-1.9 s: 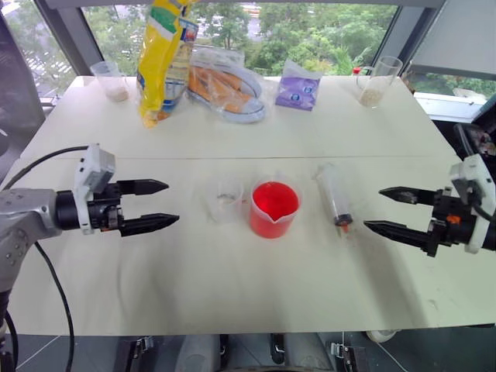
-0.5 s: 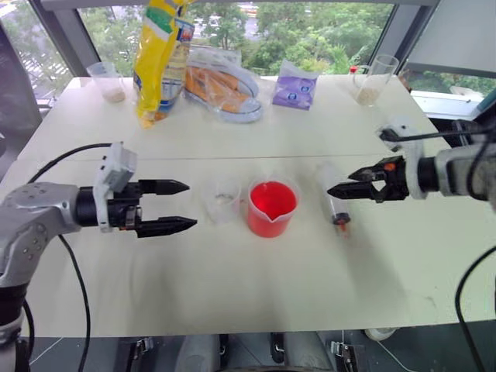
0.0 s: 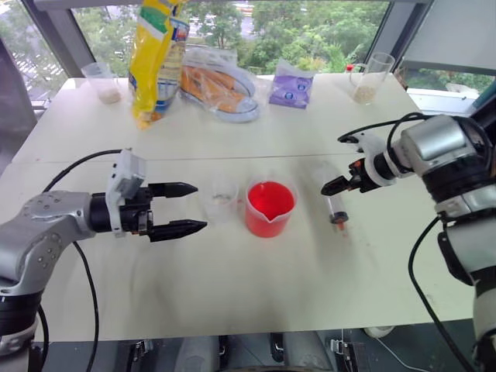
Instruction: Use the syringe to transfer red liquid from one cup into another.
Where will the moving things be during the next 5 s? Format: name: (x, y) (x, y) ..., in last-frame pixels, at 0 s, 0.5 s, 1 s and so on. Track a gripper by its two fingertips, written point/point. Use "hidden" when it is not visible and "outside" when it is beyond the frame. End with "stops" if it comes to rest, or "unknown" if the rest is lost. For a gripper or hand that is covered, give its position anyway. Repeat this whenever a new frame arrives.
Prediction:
large clear syringe: (331, 193) (331, 191) (338, 189) (310, 170) (282, 151) (273, 159) (271, 164) (272, 165) (276, 163) (277, 153) (269, 122)
left gripper: (198, 189)/(208, 224) (196, 185)/(207, 222) (192, 170)/(204, 208) (206, 138)/(213, 175) (220, 105)/(223, 141) (242, 105)/(244, 132) (261, 123)/(263, 136) (271, 127)/(274, 135) (277, 120)/(280, 127) (275, 111)/(278, 117) (241, 95)/(246, 108)
right gripper: (328, 188)/(321, 192) (320, 187)/(314, 189) (320, 177)/(314, 181) (301, 156)/(288, 164) (281, 135)/(262, 147) (273, 141)/(253, 154) (271, 146)/(251, 160) (271, 148)/(252, 162) (276, 148)/(256, 161) (277, 142)/(257, 155) (269, 114)/(247, 130)

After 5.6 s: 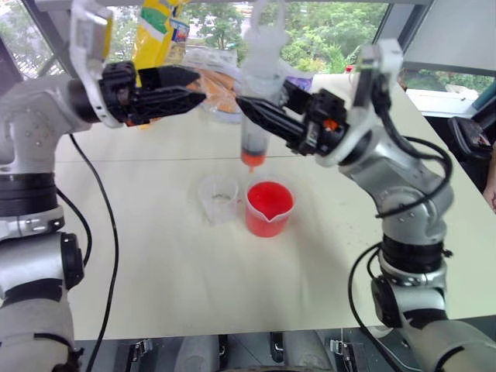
large clear syringe: (260, 85) (237, 106) (222, 133) (217, 141) (216, 146) (214, 148) (212, 148) (218, 136) (226, 102) (314, 93) (340, 184)
left gripper: (201, 75)/(207, 97) (204, 67)/(211, 89) (215, 65)/(223, 88) (217, 77)/(224, 96) (216, 93)/(220, 104) (214, 105)/(217, 112) (211, 110)/(214, 117) (204, 103)/(212, 139) (191, 117)/(201, 149) (209, 138)/(214, 173) (216, 156)/(218, 194)
right gripper: (260, 81)/(235, 99) (237, 99)/(215, 115) (222, 124)/(202, 139) (217, 130)/(198, 145) (216, 133)/(196, 148) (213, 133)/(194, 149) (210, 129)/(191, 146) (217, 117)/(198, 133) (226, 84)/(206, 96) (310, 76)/(295, 81) (327, 162)/(320, 167)

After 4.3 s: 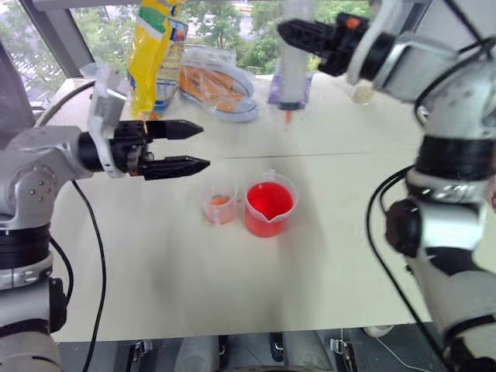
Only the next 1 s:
large clear syringe: (296, 39) (342, 175) (338, 196)
left gripper: (205, 129)/(211, 163) (215, 152)/(219, 188) (217, 161)/(216, 202)
right gripper: (296, 22)/(277, 28) (330, 157)/(322, 160) (323, 170)/(316, 176)

